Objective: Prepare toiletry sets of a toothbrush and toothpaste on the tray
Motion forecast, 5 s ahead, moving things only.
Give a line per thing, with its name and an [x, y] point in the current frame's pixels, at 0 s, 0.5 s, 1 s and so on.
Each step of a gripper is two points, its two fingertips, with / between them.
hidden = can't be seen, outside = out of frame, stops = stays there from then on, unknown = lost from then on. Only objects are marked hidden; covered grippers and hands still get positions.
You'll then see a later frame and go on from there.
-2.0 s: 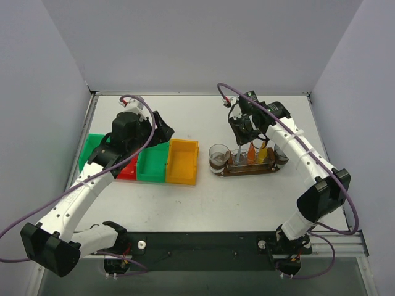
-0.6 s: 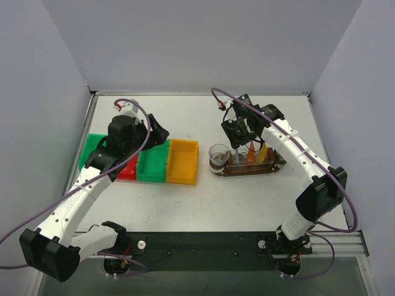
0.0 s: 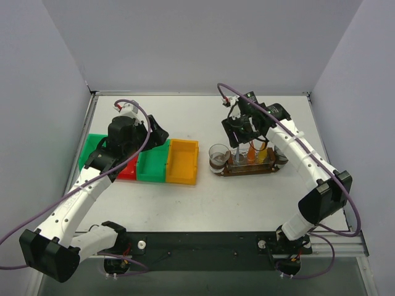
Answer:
white toothbrush: hidden [98, 166] [98, 166] [98, 166] [98, 165] [98, 156] [95, 147] [111, 141] [145, 134] [182, 135] [196, 139]
robot's left gripper: [150, 138]/[167, 133] [110, 147]/[127, 141] [86, 155]/[97, 153] [88, 164]/[96, 163] [93, 164]/[101, 163] [98, 165]/[101, 164] [96, 162]/[97, 162] [90, 156]/[92, 156] [127, 140]/[129, 140] [186, 138]/[187, 137] [199, 140]/[199, 140]
robot's right gripper: [232, 145]/[244, 139] [235, 121]/[250, 115] [249, 112]/[262, 109] [252, 109]/[264, 108] [251, 109]/[262, 109] [252, 109]/[261, 109] [253, 108]/[261, 109] [252, 107]/[264, 108] [238, 113]/[251, 113] [215, 135]/[224, 134] [204, 153]/[211, 151]

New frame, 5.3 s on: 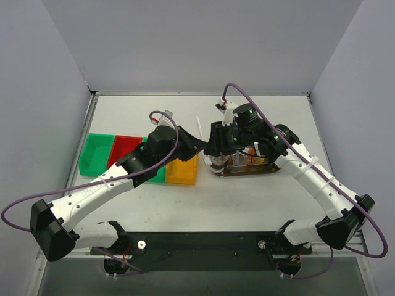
white toothbrush: [202, 141] [202, 142] [204, 144] [218, 154] [226, 181] [225, 192] [224, 193] [223, 195] [215, 192] [210, 200] [209, 203]
robot's left gripper: [206, 144]/[207, 143] [206, 145]/[206, 144] [197, 146]/[208, 138] [173, 136]/[188, 143] [196, 155]/[202, 177] [213, 175]/[212, 196] [214, 184]/[213, 195] [212, 195]/[212, 198] [205, 195]/[205, 198] [202, 210]/[202, 212] [203, 217]/[203, 218]
robot's right gripper: [204, 152]/[211, 150] [204, 154]/[207, 153] [206, 153]/[208, 153] [223, 166]/[224, 165] [232, 192]/[234, 192] [229, 202]/[231, 201] [229, 203]/[230, 203] [229, 203]/[231, 202] [239, 174]/[247, 175] [238, 181]/[243, 173] [232, 194]/[235, 185]

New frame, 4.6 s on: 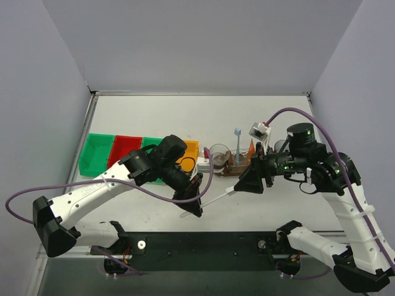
white toothbrush: [209, 202] [209, 203] [209, 204] [209, 205] [218, 194] [238, 176] [252, 164] [260, 156] [256, 154] [253, 156] [251, 157]
robot's left gripper: [202, 213]/[202, 215] [203, 218]/[203, 219] [204, 217]/[204, 218] [204, 217]/[203, 218] [207, 193]/[209, 203] [202, 141]/[213, 152] [192, 128]/[205, 136] [186, 125]/[199, 131] stops
robot's right gripper: [235, 186]/[239, 177] [232, 195]/[235, 186] [231, 195]/[233, 189] [230, 193]/[230, 190] [232, 188]/[234, 186] [249, 174]/[252, 173] [269, 163]/[273, 163] [272, 151]/[275, 151] [269, 151]/[272, 151] [265, 152]/[268, 153] [260, 153]/[263, 153]

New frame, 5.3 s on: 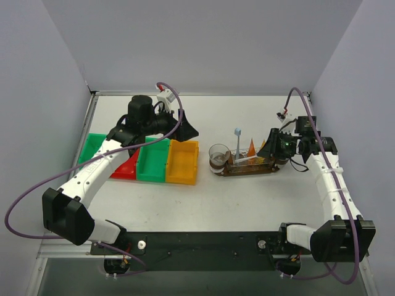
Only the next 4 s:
robot's left gripper: [185, 128]/[198, 133] [185, 128]/[197, 133] [184, 130]/[197, 135] [184, 130]/[197, 135] [184, 130]/[196, 135] [174, 127]/[189, 130] [154, 122]/[172, 122] [135, 123]/[155, 121] [130, 127]/[151, 124]
robot's right gripper: [259, 154]/[262, 155] [258, 153]/[261, 154] [255, 153]/[262, 154] [254, 153]/[264, 154] [257, 153]/[268, 154] [263, 148]/[275, 150] [274, 129]/[287, 132] [282, 134]/[297, 136] [282, 135]/[297, 137]

